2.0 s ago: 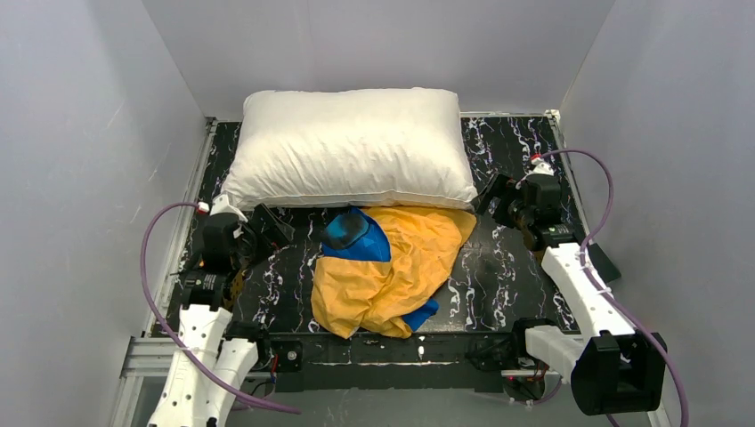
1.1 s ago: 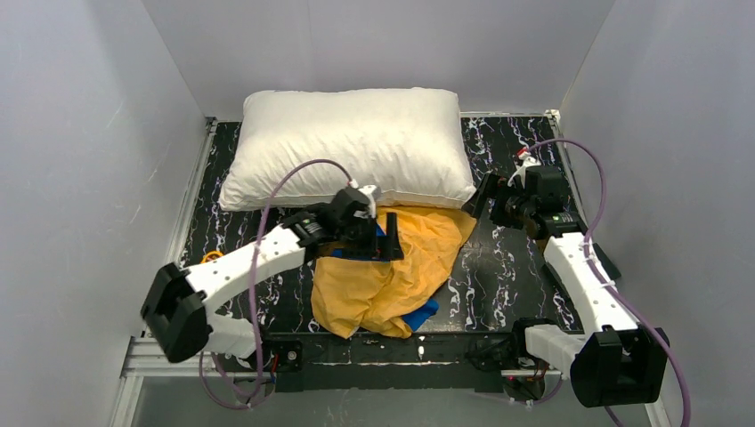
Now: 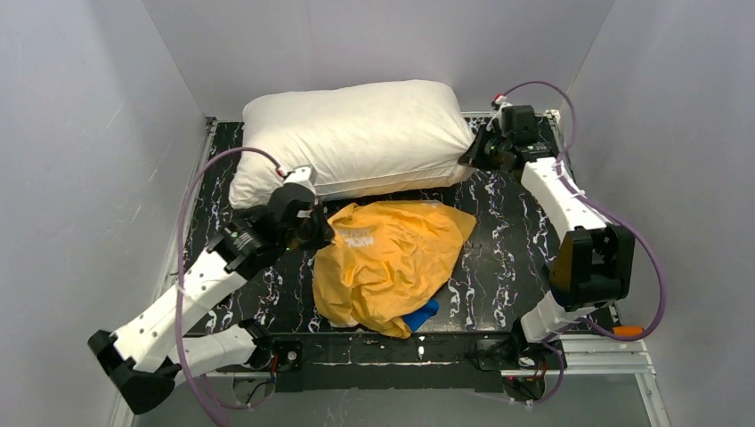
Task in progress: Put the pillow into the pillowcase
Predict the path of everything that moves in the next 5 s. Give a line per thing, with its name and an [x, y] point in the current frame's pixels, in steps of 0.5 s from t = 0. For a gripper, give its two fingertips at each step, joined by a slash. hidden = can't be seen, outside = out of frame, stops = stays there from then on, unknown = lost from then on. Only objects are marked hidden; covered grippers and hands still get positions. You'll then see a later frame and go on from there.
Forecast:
white pillow: [353, 140] [403, 149] [354, 150] [351, 148] [368, 154] [415, 162] [416, 171] stops
yellow and blue pillowcase: [387, 263] [387, 266] [388, 276] [388, 278] [388, 280] [388, 282] [389, 283] [391, 283] [388, 272] [386, 261] [381, 260]
left gripper: [334, 238]/[330, 229] [317, 246]/[314, 239] [346, 251]/[344, 246] [349, 253]/[346, 249] [345, 256]/[342, 251] [343, 259]/[341, 255] [352, 262]/[351, 257] [355, 238]/[353, 233] [343, 215]/[312, 186] [326, 213]/[300, 178] [321, 213]/[296, 179]
right gripper: [460, 162]/[465, 155] [489, 150]/[509, 121] [400, 192]/[424, 152] [419, 196]/[424, 152] [475, 179]/[475, 146] [528, 160]/[536, 146] [432, 163]/[461, 132] [353, 260]/[371, 220] [358, 228]/[365, 217] [371, 209]/[375, 202] [371, 209]/[375, 202]

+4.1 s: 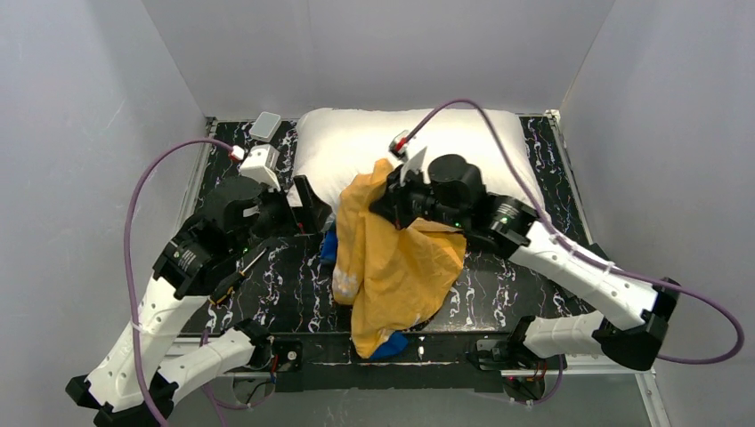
white pillow: [416, 171] [419, 170] [422, 168] [425, 167] [427, 166] [430, 164] [433, 163] [435, 161] [438, 160] [441, 159] [444, 157]
yellow and blue pillowcase: [389, 262] [384, 261] [379, 259] [374, 258] [369, 257] [364, 255] [359, 254] [354, 253] [349, 252] [344, 250] [339, 249]
left gripper: [330, 213]/[303, 177] [325, 213]/[299, 178] [320, 213]/[295, 179] [315, 213]/[290, 181] [309, 213]/[286, 182] [304, 213]/[282, 183] [299, 213]/[277, 184] [293, 213]/[273, 186] [288, 213]/[269, 187] [283, 213]/[264, 188] [278, 213]/[260, 189]

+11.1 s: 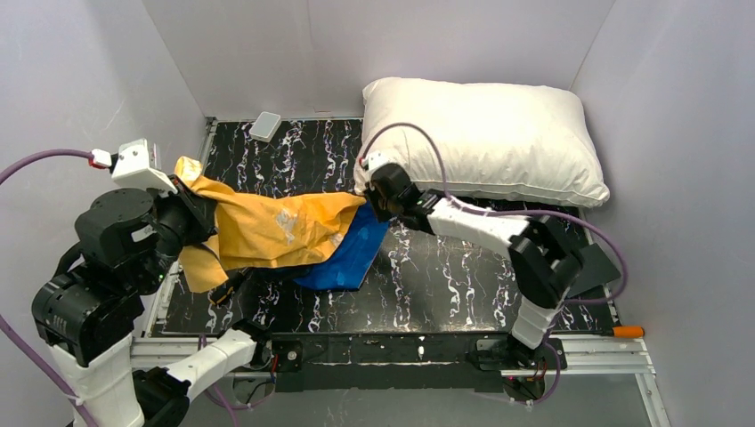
yellow and blue pillowcase: [278, 234] [285, 236] [292, 239] [298, 241] [305, 244] [311, 247] [318, 249] [324, 252] [331, 254] stops
left gripper: [214, 212]/[208, 204] [218, 208]/[212, 201] [223, 205]/[217, 197] [228, 201]/[222, 194] [233, 197]/[227, 191] [238, 193]/[232, 188] [243, 189]/[236, 184] [248, 185]/[241, 181] [253, 182]/[246, 178] [259, 181]/[253, 178] [268, 187]/[262, 183]
right gripper: [376, 213]/[369, 199] [374, 233]/[367, 220] [371, 253]/[364, 241] [368, 272]/[361, 262] [365, 292]/[359, 283] [363, 312]/[356, 304] [360, 331]/[354, 324] [357, 351]/[351, 345] [354, 370]/[348, 366] [355, 376]/[349, 373] [360, 362]/[354, 358]

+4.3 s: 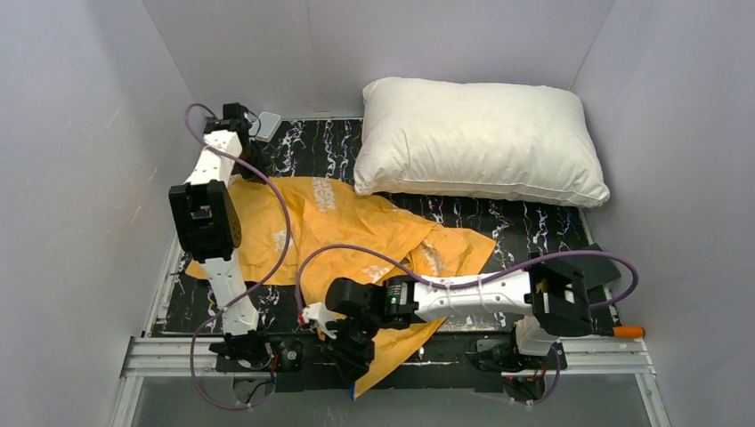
yellow and blue pillowcase: [335, 256] [333, 256] [331, 257] [328, 258] [326, 258] [324, 259] [322, 259] [320, 260] [317, 260] stops
left gripper: [256, 179]/[249, 176] [265, 185]/[258, 181] [273, 190]/[268, 186] [282, 195]/[278, 191] [290, 200]/[287, 196] [299, 206]/[297, 200] [307, 211]/[306, 205] [316, 216]/[316, 210] [324, 221]/[325, 215] [333, 227]/[335, 220] [342, 232]/[344, 225]
right gripper: [353, 382]/[347, 379] [358, 368]/[352, 364] [363, 353]/[357, 349] [368, 339]/[362, 334] [372, 324]/[367, 319] [377, 310]/[373, 304] [382, 295]/[378, 289] [387, 281]/[383, 274] [392, 266]/[388, 259] [397, 252]/[393, 244] [402, 237]/[398, 229]

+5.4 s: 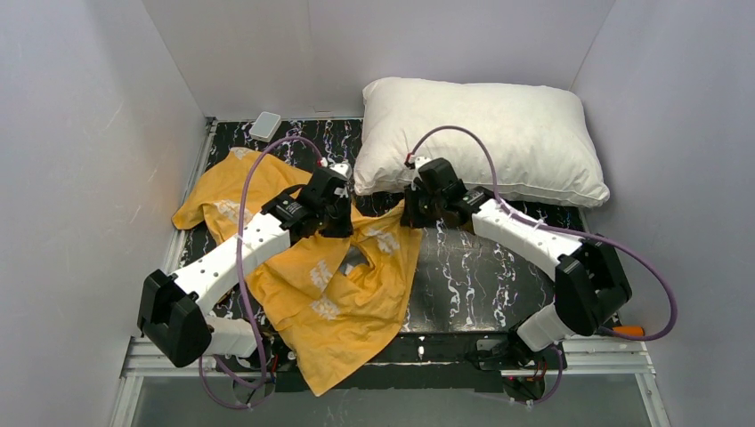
white pillow: [477, 140] [476, 149] [475, 158] [474, 166] [473, 175] [472, 184] [471, 192] [470, 201] [469, 210] [468, 218] [467, 227]
left gripper: [348, 236]/[352, 229] [345, 238]/[349, 231] [343, 241]/[347, 234] [340, 243]/[344, 236] [337, 245]/[342, 238] [335, 247]/[339, 241] [332, 250]/[337, 243] [330, 252]/[335, 246] [327, 254]/[332, 248] [324, 257]/[330, 251] [322, 259]/[327, 253]
right gripper: [406, 226]/[402, 218] [399, 226]/[395, 217] [392, 226]/[387, 216] [386, 226]/[380, 215] [379, 226]/[372, 214] [372, 226]/[364, 213] [366, 226]/[357, 212] [359, 226]/[349, 211] [352, 226]/[342, 210] [346, 226]/[334, 209] [339, 226]/[327, 208]

